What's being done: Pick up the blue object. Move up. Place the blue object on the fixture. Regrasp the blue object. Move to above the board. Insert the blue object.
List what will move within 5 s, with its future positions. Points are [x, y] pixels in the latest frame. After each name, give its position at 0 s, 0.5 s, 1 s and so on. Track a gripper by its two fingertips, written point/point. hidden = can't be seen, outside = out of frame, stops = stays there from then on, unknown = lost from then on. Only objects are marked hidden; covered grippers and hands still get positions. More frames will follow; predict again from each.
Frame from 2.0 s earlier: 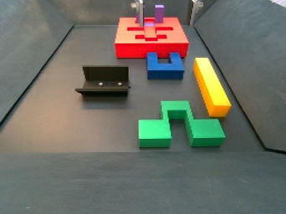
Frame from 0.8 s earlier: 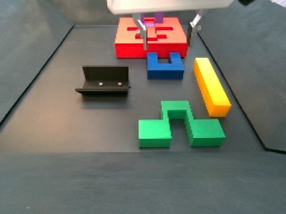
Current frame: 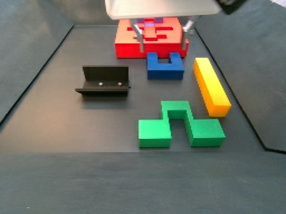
blue U-shaped block: [165, 67] [165, 67] [165, 67] [165, 67] [165, 67] [165, 66] [164, 66] [165, 66] [165, 66] [164, 66] [166, 56]
gripper: [143, 49]/[181, 48] [128, 45]/[161, 44] [132, 47]/[161, 46] [133, 49]/[160, 48] [136, 53]/[162, 51] [135, 60]/[161, 57] [143, 59]/[154, 58] [144, 60]/[155, 59] [144, 59]/[156, 58] [143, 58]/[155, 58] [144, 44]/[156, 44]

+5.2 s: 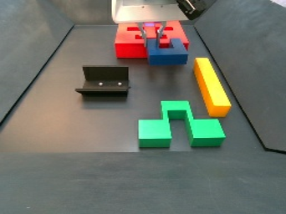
blue U-shaped block: [167, 52] [151, 39] [134, 23] [121, 22] [114, 43] [108, 64] [102, 67] [101, 69] stops
gripper: [144, 45]/[156, 44] [129, 30]/[143, 29] [110, 1]/[125, 2] [98, 2]/[113, 3] [92, 27]/[108, 28] [86, 49]/[101, 49] [78, 51]/[93, 51] [79, 55]/[94, 56] [71, 56]/[104, 57] [69, 54]/[102, 56] [46, 25]/[85, 28]

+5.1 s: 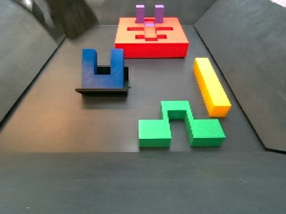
gripper: [42, 18]/[81, 22] [34, 15]/[73, 16] [30, 12]/[68, 12] [26, 10]/[64, 10] [20, 10]/[58, 10] [44, 29]/[79, 29] [52, 34]/[88, 36] [63, 42]/[97, 44] [69, 53]/[101, 56] [71, 57]/[103, 59] [81, 55]/[95, 56]

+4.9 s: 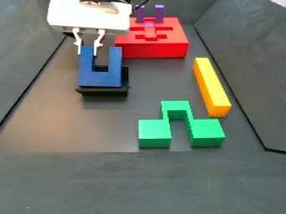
blue U-shaped block: [101, 67] [102, 68] [101, 67] [92, 45] hidden hidden hidden hidden hidden hidden hidden
gripper: [80, 55]/[94, 56] [82, 55]/[97, 56] [80, 54]/[95, 55] [70, 32]/[86, 34] outside outside outside outside outside outside outside

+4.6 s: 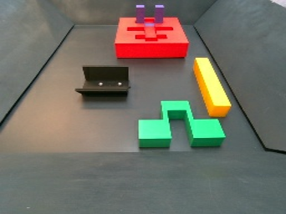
blue U-shaped block: hidden hidden [146, 14] [147, 18] [151, 18] [154, 19] [153, 20] [152, 21] [152, 25] [153, 27] [151, 34]
gripper: outside outside [127, 1]/[139, 2] [126, 5]/[139, 6] [136, 6]/[148, 7] [132, 6]/[145, 7] [131, 8]/[143, 8] [133, 10]/[145, 10] [132, 15]/[144, 16] [134, 16]/[146, 16] [132, 25]/[144, 25]

